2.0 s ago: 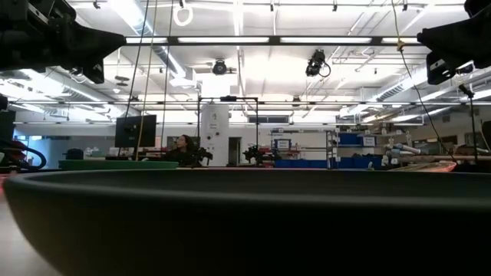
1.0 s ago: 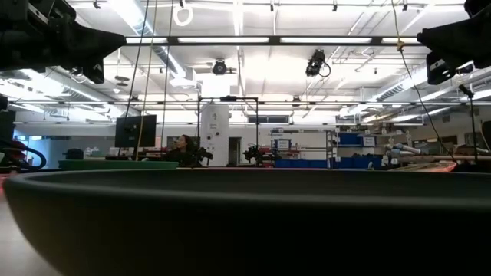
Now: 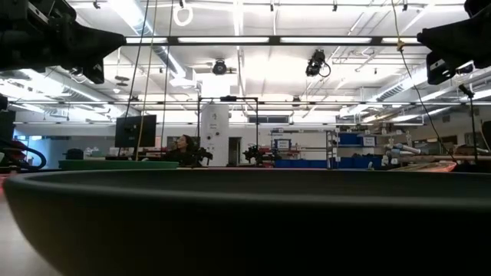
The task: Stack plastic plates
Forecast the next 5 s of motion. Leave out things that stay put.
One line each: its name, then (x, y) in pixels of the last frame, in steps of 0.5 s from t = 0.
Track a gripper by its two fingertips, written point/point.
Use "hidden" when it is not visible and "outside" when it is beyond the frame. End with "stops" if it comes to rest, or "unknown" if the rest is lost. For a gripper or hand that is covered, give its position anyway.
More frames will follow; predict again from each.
light green plate: hidden hidden hidden hidden hidden hidden hidden (0, 162) (0, 162) (0, 161) (70, 140)
robot's left gripper: (124, 40)/(123, 39) (123, 44)/(122, 42) (100, 23)/(99, 21) (106, 72)/(102, 67) (64, 36)/(40, 17) outside outside outside outside outside (6, 72)/(4, 70)

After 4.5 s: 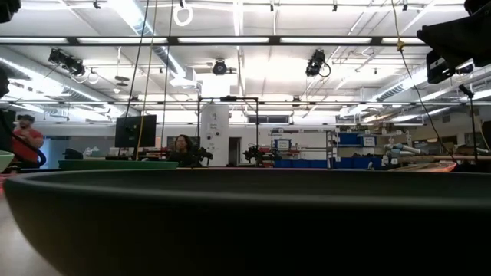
light green plate: (0, 161) (70, 140) (140, 119) (162, 108) (173, 99) (183, 91) (186, 105) (160, 118) (138, 115) (130, 131) (132, 141)
robot's left gripper: outside (6, 72)/(4, 70) (125, 103)/(126, 102) (130, 93)/(131, 93) (122, 95)/(123, 94) (136, 75)/(137, 75) (143, 103)/(145, 102) (106, 101)/(109, 101) (86, 93)/(89, 93) (78, 128)/(81, 127) (78, 131)/(81, 130)

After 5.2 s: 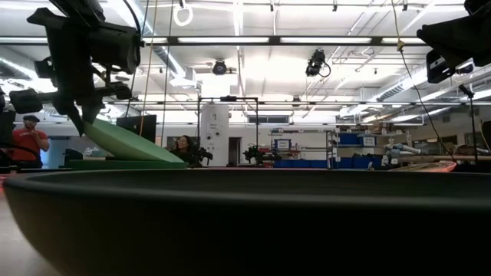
light green plate: (135, 143) (143, 153) (138, 160) (139, 164) stops
dark green plate: (128, 170) (137, 170) stops
robot's left gripper: (84, 133)/(87, 133) (89, 147)/(92, 147) (81, 151)/(90, 150) (84, 134)/(101, 131) (112, 114)/(129, 111) (126, 147)/(142, 145) (175, 127)/(187, 124) (216, 53)/(224, 34) (176, 130)/(188, 112) (173, 146)/(183, 123) (188, 137)/(201, 97)

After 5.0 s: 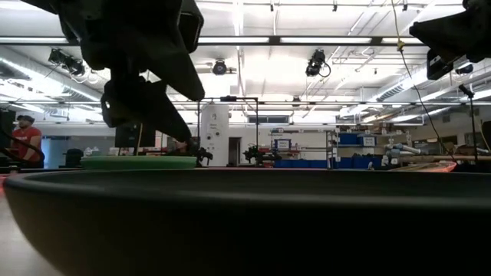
robot's left gripper: (188, 137)/(201, 97) (185, 143)/(198, 109) (188, 142)/(202, 110) (200, 136)/(220, 110) (202, 131)/(222, 106) (203, 131)/(223, 105) (204, 142)/(225, 120) (205, 181)/(228, 165) (195, 181)/(214, 162) (191, 178)/(210, 154) (177, 184)/(196, 158)
robot's right gripper: (412, 29)/(410, 31) (411, 30)/(409, 33) (411, 30)/(409, 33) (390, 68)/(390, 69) (376, 82)/(376, 83) (372, 96)/(371, 97) (361, 103)/(360, 103) (349, 103)/(349, 103) (337, 104)/(337, 104) (338, 99)/(337, 99) (343, 96)/(342, 96)

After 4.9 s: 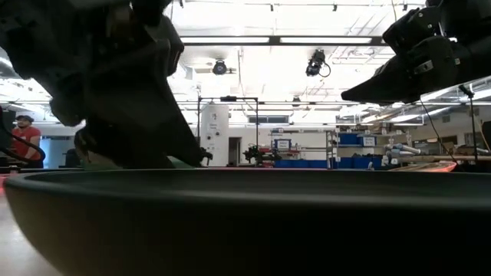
dark gray plate: (272, 226) (257, 227) (253, 226) (259, 155) (267, 146) (272, 154) (275, 166) stops
robot's left gripper: (179, 185)/(200, 161) (178, 214)/(195, 200) (175, 216)/(180, 211) (213, 133)/(214, 132) (226, 139)/(228, 138) (228, 147)/(230, 146) (214, 144)/(229, 138) (208, 111)/(226, 101) (188, 60)/(204, 39) (182, 55)/(198, 32) (183, 56)/(199, 34)
robot's right gripper: (342, 96)/(342, 97) (343, 96)/(342, 97) (343, 96)/(342, 96) (342, 90)/(342, 90) (344, 91)/(344, 92) (368, 109)/(366, 110) (390, 104)/(381, 106) outside outside outside outside

